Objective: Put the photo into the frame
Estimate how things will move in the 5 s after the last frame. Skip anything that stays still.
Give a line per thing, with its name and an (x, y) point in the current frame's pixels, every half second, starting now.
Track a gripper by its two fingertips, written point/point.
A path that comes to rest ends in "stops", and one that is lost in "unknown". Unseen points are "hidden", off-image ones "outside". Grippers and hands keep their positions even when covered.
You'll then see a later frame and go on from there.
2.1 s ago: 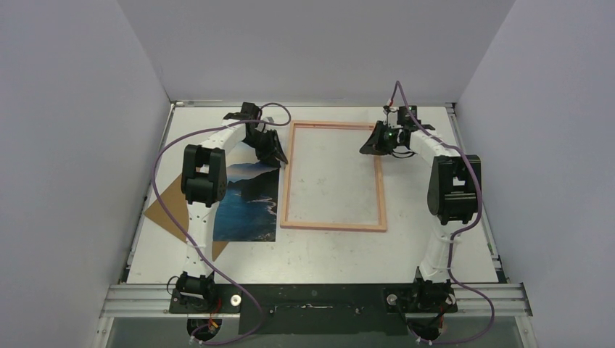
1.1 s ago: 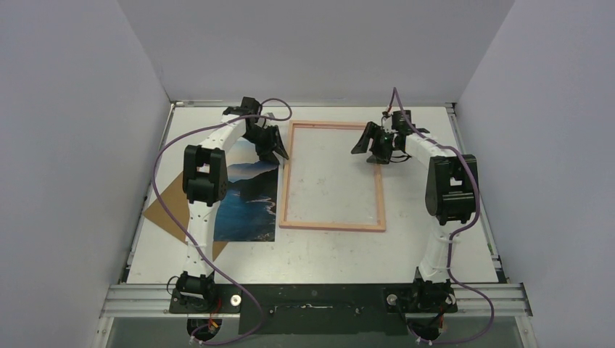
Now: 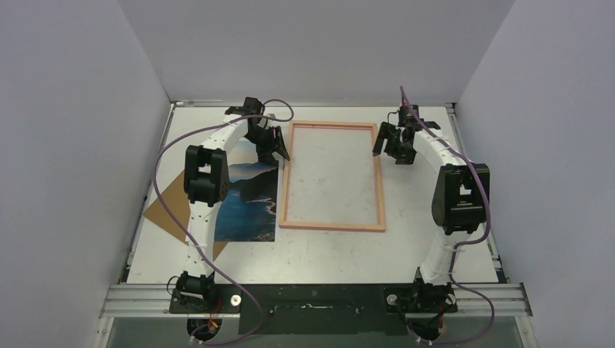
robot's left gripper: (280, 164)/(289, 160) (284, 169)/(294, 164) (289, 173)/(299, 169) (290, 175)/(301, 171) (247, 156)/(261, 150) (236, 173)/(242, 170) (230, 179)/(235, 176) stops
robot's right gripper: (374, 154)/(394, 161) (367, 175)/(386, 182) (371, 190)/(384, 195) (377, 186)/(397, 192) (321, 158)/(339, 163) (268, 167)/(280, 171) (266, 162)/(280, 166) (270, 169)/(284, 174) (266, 171)/(280, 176) (262, 166)/(274, 175) (259, 174)/(271, 183)

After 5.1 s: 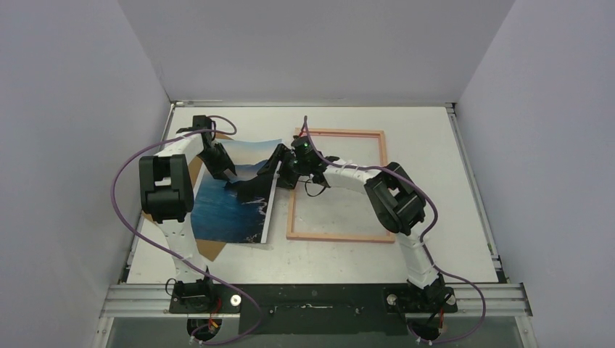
seascape photo with white back: (236, 189) (237, 189) (237, 188) (256, 178) (274, 169) (280, 173) (283, 170) stops
robot's left gripper: (230, 179)/(235, 176) (231, 179)/(236, 175) (233, 178)/(239, 173) (249, 154)/(264, 152) (278, 160)/(293, 167) (297, 165)/(308, 177) (298, 162)/(300, 163) (297, 163)/(301, 167) (288, 176)/(294, 181) (288, 172)/(293, 175) (289, 175)/(291, 176)
robot's right gripper: (259, 173)/(270, 182) (259, 173)/(261, 175) (268, 178)/(268, 178) (285, 147)/(285, 147) (301, 147)/(301, 147) stops

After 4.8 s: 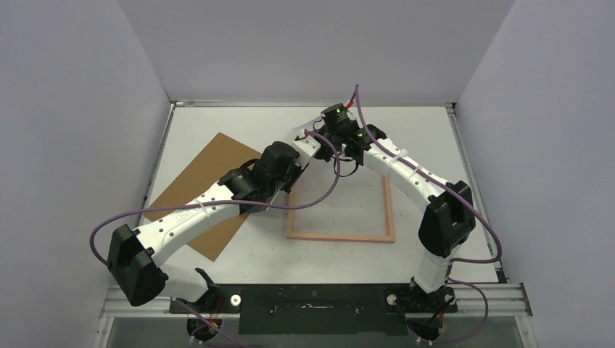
seascape photo with white back: (285, 169) (287, 168) (293, 154) (309, 121) (308, 153) (307, 183) (328, 178) (338, 176) (343, 178) stops
robot's left gripper: (289, 170)/(293, 173) (288, 177)/(288, 177) (285, 161)/(285, 161) (288, 129)/(288, 129) (282, 148)/(282, 148) (275, 179)/(275, 179) (298, 174)/(298, 174) (311, 174)/(311, 174) (316, 178)/(316, 178) (316, 179)/(320, 176) (303, 178)/(316, 171)
robot's right gripper: (302, 149)/(302, 149) (301, 149)/(302, 150) (307, 107)/(322, 127) (363, 89)/(377, 108) (369, 124)/(382, 144) (363, 150)/(378, 167) (389, 172)/(411, 188) (399, 190)/(412, 201) (396, 194)/(408, 205) stops

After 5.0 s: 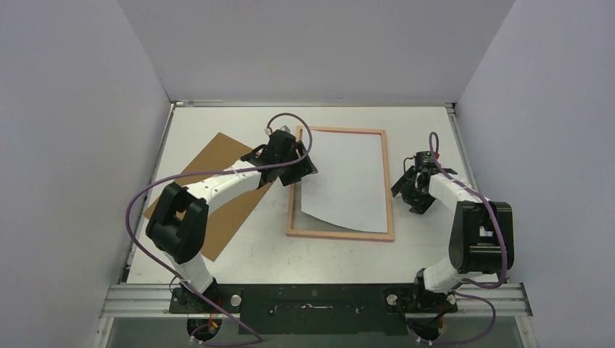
brown backing board: (215, 192) (215, 192) (215, 192) (215, 192) (215, 192) (216, 193) (216, 195) (213, 194) (212, 192) (231, 189) (253, 189)
robot's left gripper: (302, 178)/(315, 171) (274, 169)/(291, 164) (230, 172)/(255, 163) (206, 176)/(226, 165) (185, 156)/(206, 150) (186, 163)/(204, 156) (190, 168)/(205, 159) (187, 167)/(201, 158) (187, 166)/(200, 158) (195, 164)/(208, 156) (226, 166)/(238, 159)
robot's right gripper: (396, 196)/(410, 209) (399, 181)/(415, 194) (373, 180)/(390, 191) (344, 175)/(362, 184) (279, 176)/(296, 183) (257, 179)/(274, 186) (258, 175)/(273, 186) (253, 173)/(267, 185) (253, 170)/(266, 182) (260, 156)/(273, 168) (295, 160)/(308, 172)

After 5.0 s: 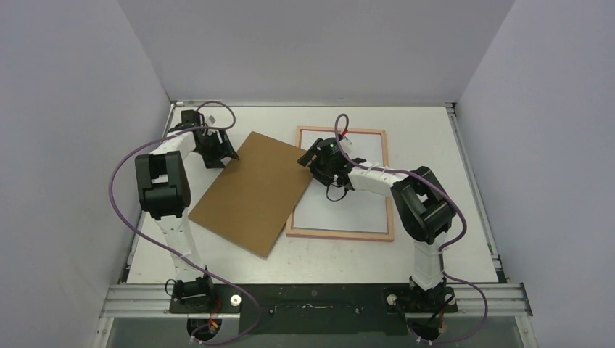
brown backing board: (255, 190) (262, 194) (269, 197) (270, 198) (270, 196) (271, 190) (273, 185) (291, 157) (295, 138) (292, 131) (290, 130)
robot's left gripper: (228, 166)/(239, 159) (238, 170)/(249, 163) (241, 172)/(252, 165) (241, 173)/(252, 165) (240, 172)/(250, 165) (241, 173)/(251, 165) (241, 174)/(254, 164) (223, 143)/(236, 129) (233, 123)/(240, 112) (242, 106)/(240, 100) (255, 110)/(255, 108)
robot's right gripper: (297, 161)/(311, 174) (309, 167)/(323, 179) (316, 176)/(331, 189) (310, 181)/(321, 192) (308, 179)/(317, 188) (298, 167)/(304, 173) (302, 166)/(302, 166) (318, 135)/(318, 135) (329, 112)/(329, 112) stops

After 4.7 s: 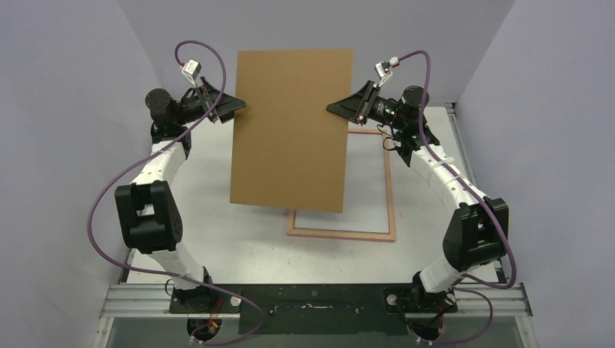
brown backing board: (291, 130) (288, 130) (284, 129) (283, 128) (297, 138) (332, 158) (352, 169) (346, 168) stops
robot's left gripper: (247, 108)/(246, 102) (252, 106)/(252, 106) (251, 100)/(251, 100) (247, 96)/(247, 96) (242, 117)/(246, 105) (261, 160)/(270, 149) (277, 171)/(287, 162) (286, 176)/(294, 168) stops
robot's right gripper: (328, 107)/(328, 107) (331, 108)/(331, 108) (335, 103)/(332, 109) (327, 109)/(326, 110) (339, 116)/(339, 116) (373, 141)/(373, 141) (378, 141)/(378, 141) (373, 141)/(373, 142) (371, 145)/(371, 145) stops

